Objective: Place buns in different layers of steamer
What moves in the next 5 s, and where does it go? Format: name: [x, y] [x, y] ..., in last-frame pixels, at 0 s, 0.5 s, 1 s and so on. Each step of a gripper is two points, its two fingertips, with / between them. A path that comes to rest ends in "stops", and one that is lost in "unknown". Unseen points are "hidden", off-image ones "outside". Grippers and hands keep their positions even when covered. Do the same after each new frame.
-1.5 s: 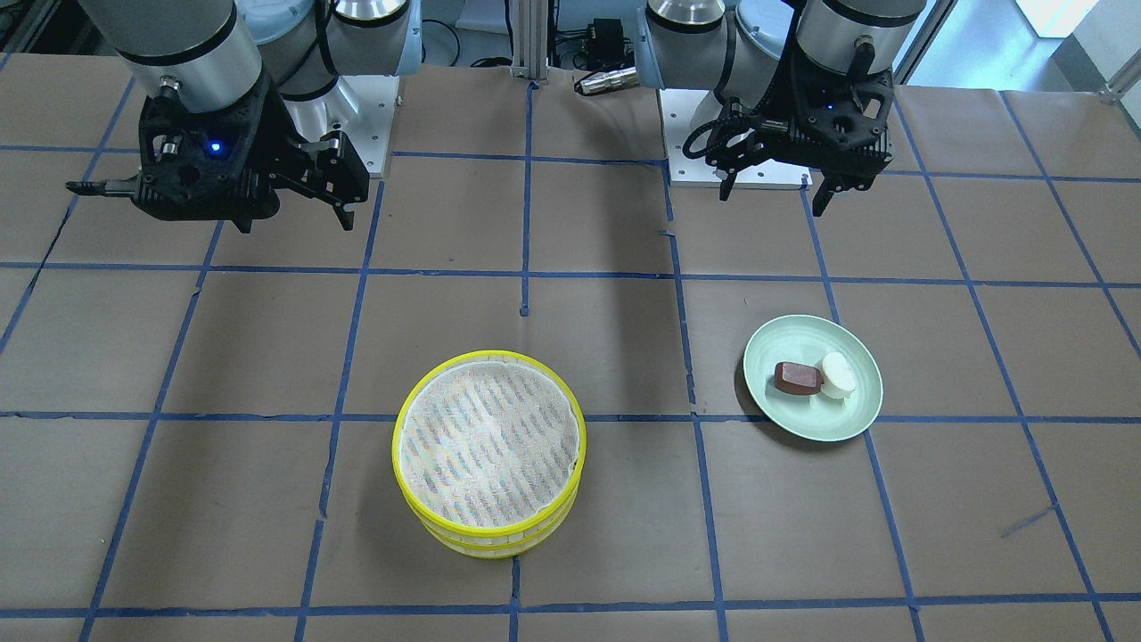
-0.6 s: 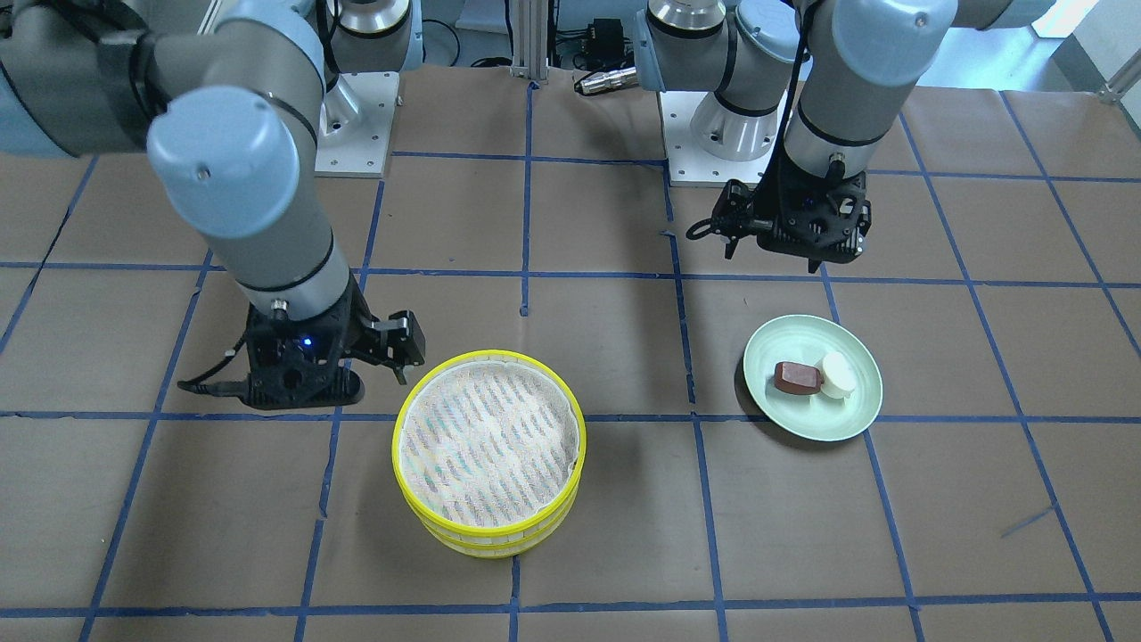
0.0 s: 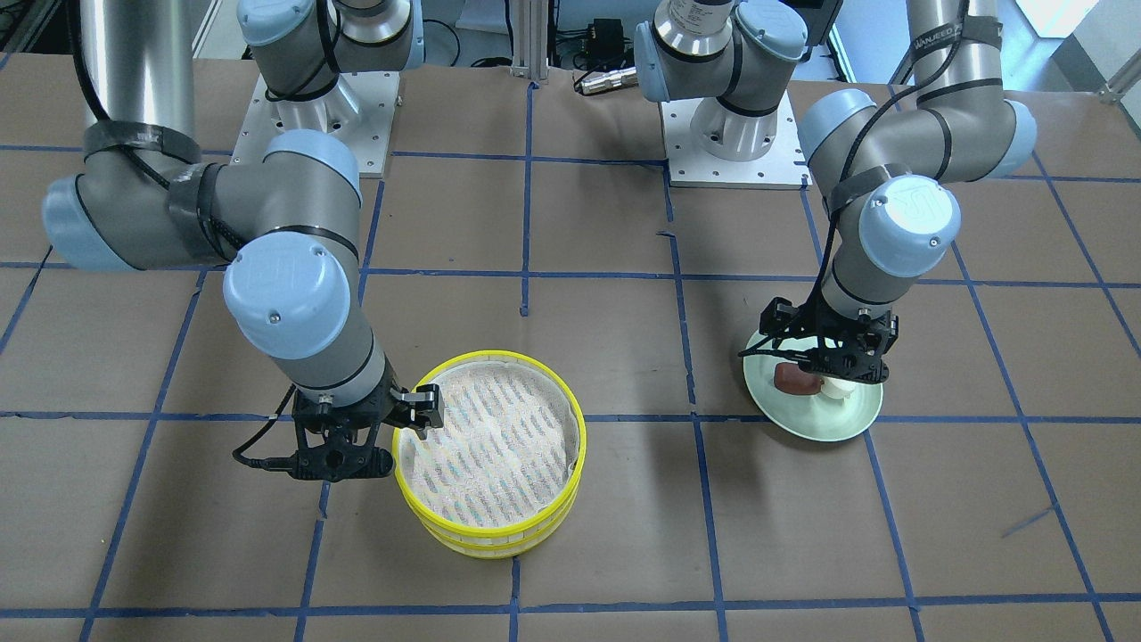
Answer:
yellow-rimmed steamer layer: [488, 446] [488, 433] [484, 420] [415, 404] [310, 390] [232, 377] [232, 368] [233, 359] [235, 351] [245, 347] [276, 352]
white bun: [836, 374] [836, 374] [836, 374] [836, 374] [836, 374] [818, 377] [748, 387] [678, 397] [604, 409] [513, 434] [444, 453]
robot's left gripper: [844, 352]/[777, 341] [878, 348]/[812, 341] [883, 355]/[822, 349] [870, 361]/[826, 356] [853, 364]/[826, 361] [839, 367]/[833, 367] [860, 366]/[857, 366] [787, 359]/[785, 359] [596, 393]/[594, 393] [503, 429]/[498, 429] [552, 426]/[493, 416]
robot's right gripper: [422, 428]/[352, 430] [406, 429]/[380, 429] [392, 416]/[385, 416] [313, 408]/[305, 408] [171, 414]/[162, 415] [116, 368]/[106, 368] [116, 351]/[106, 351] [123, 352]/[113, 352] [128, 350]/[119, 351] [140, 344]/[131, 345] [155, 342]/[146, 342]

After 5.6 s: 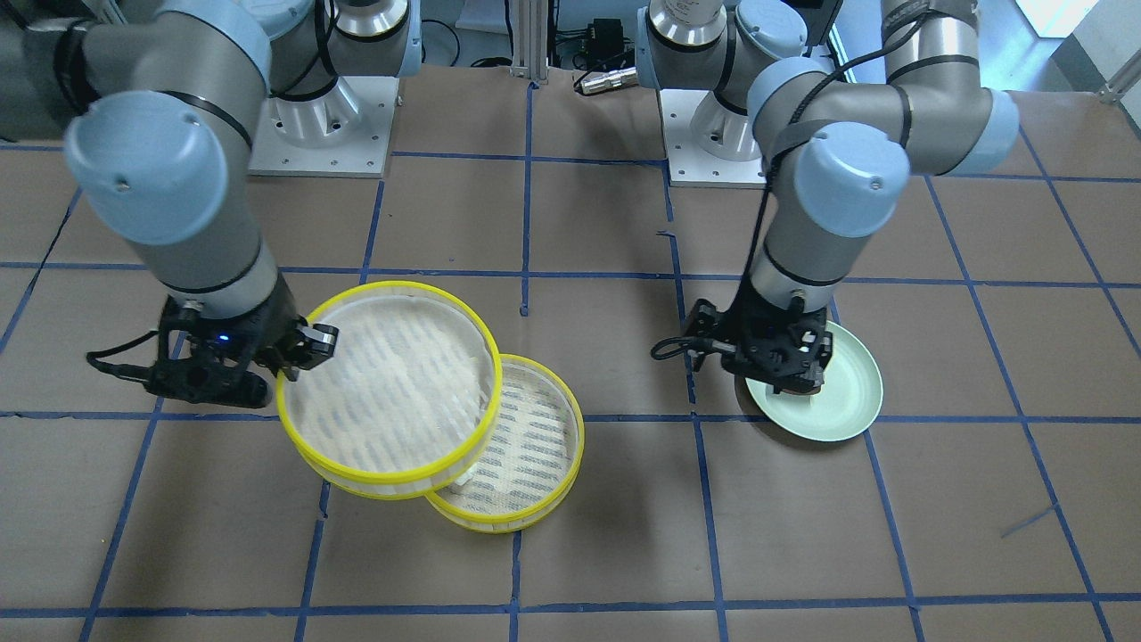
yellow-rimmed steamer layer: [389, 389] [427, 401] [465, 413] [496, 422] stops
brown bun: hidden hidden hidden [800, 381] [806, 395] [748, 382] [680, 377] [600, 398] [532, 458] [505, 481] [504, 481]
robot's left gripper: [767, 389]/[695, 369] [833, 358]/[770, 341] [829, 366]/[769, 349] [815, 380]/[775, 369] [818, 389]/[809, 387] [783, 370]/[775, 369] [688, 364]/[679, 363] [587, 374]/[579, 372] [516, 387]/[503, 385] [560, 389]/[488, 379] [690, 366]/[611, 353]
robot's right gripper: [291, 371]/[283, 370] [381, 408]/[374, 407] [395, 402]/[388, 400] [409, 403]/[402, 402] [411, 400]/[404, 399] [409, 403]/[402, 402] [418, 405]/[392, 401] [410, 403]/[354, 395] [340, 323]/[256, 320] [321, 266]/[233, 268] [321, 263]/[233, 265]

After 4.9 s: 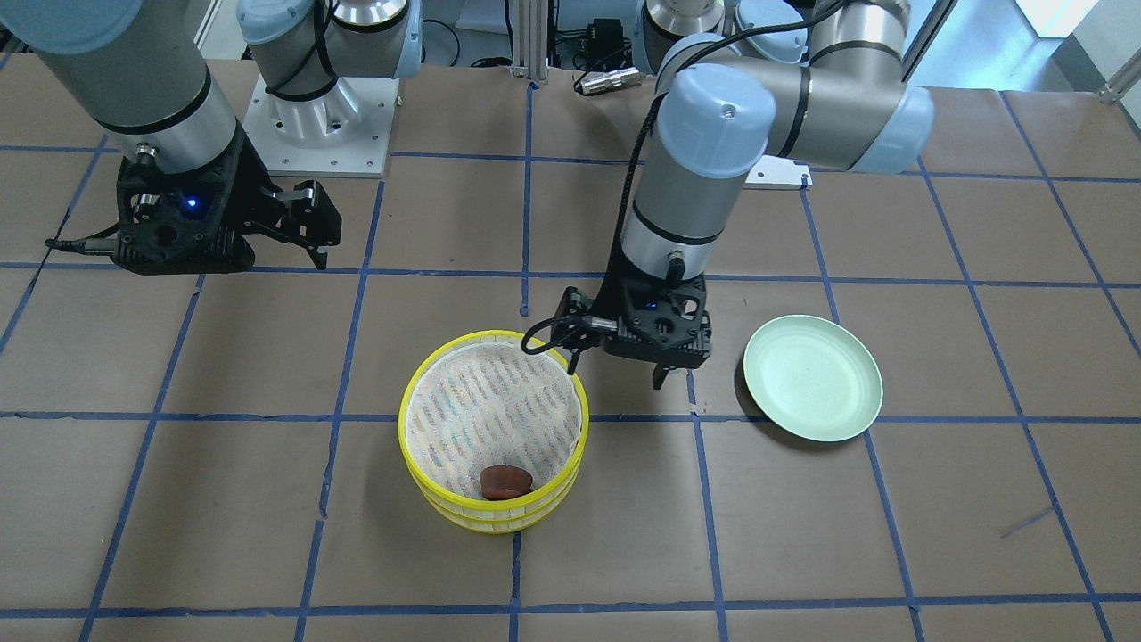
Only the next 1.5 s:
robot's left gripper: [653, 382]/[575, 369] [805, 277]/[722, 265] [827, 195]/[743, 184] [820, 185]/[738, 173]

